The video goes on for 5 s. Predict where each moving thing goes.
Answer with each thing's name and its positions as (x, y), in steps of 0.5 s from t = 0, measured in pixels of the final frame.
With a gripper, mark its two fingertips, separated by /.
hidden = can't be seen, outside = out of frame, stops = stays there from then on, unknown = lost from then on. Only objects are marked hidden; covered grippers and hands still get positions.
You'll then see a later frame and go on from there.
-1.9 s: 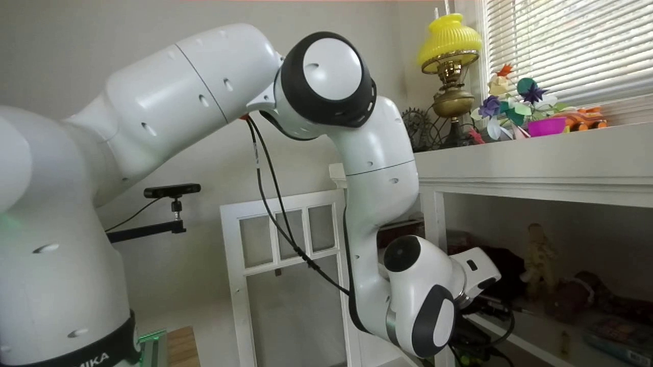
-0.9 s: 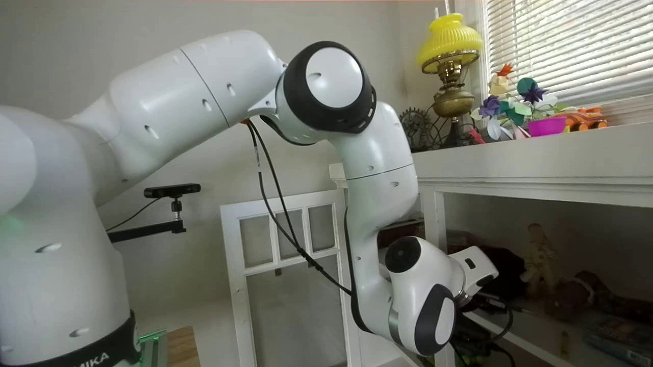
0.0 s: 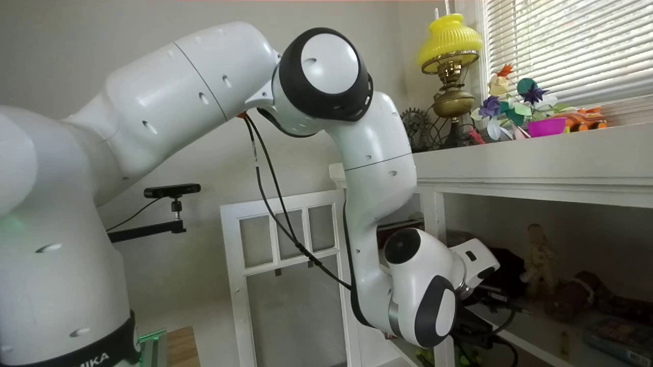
gripper: (490, 303)/(489, 303) (488, 304)/(481, 302) (496, 300)/(468, 294) (497, 308)/(470, 301) (498, 308)/(478, 303) (497, 307)/(482, 303) (494, 305)/(485, 303) (483, 303)/(474, 301) (466, 302)/(457, 300) (436, 298)/(427, 296) (379, 288)/(370, 287)

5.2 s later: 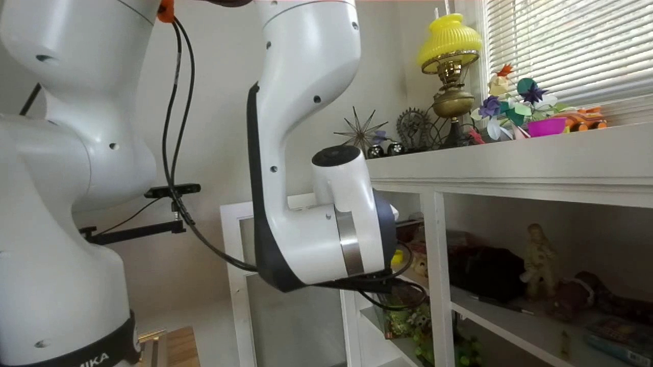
small translucent object: hidden hidden (418, 171) (442, 137) (483, 100) (511, 81) (518, 81) (519, 80) stops
gripper: (364, 285)/(355, 284) (370, 262)/(360, 261) (409, 199)/(398, 197) (445, 136)/(434, 135) (491, 98)/(478, 99) (519, 81)/(505, 83) (526, 84)/(511, 87) (526, 83)/(513, 85) stops

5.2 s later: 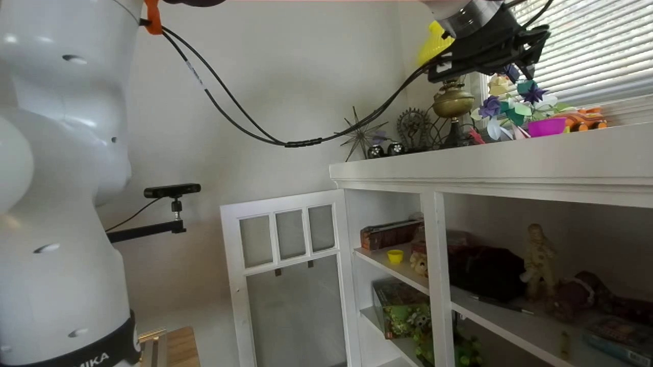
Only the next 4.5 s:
small translucent object: (521, 75) (521, 75) (526, 81) (540, 95) (549, 104) (550, 107) hidden hidden hidden hidden
gripper: (528, 78)/(516, 81) (528, 78)/(516, 81) (530, 82)/(518, 85) (548, 96)/(536, 99) (556, 107)/(544, 110) (557, 107)/(544, 109) (560, 106)/(540, 111) (573, 97)/(526, 109) (598, 43)/(524, 71) outside/(471, 8)

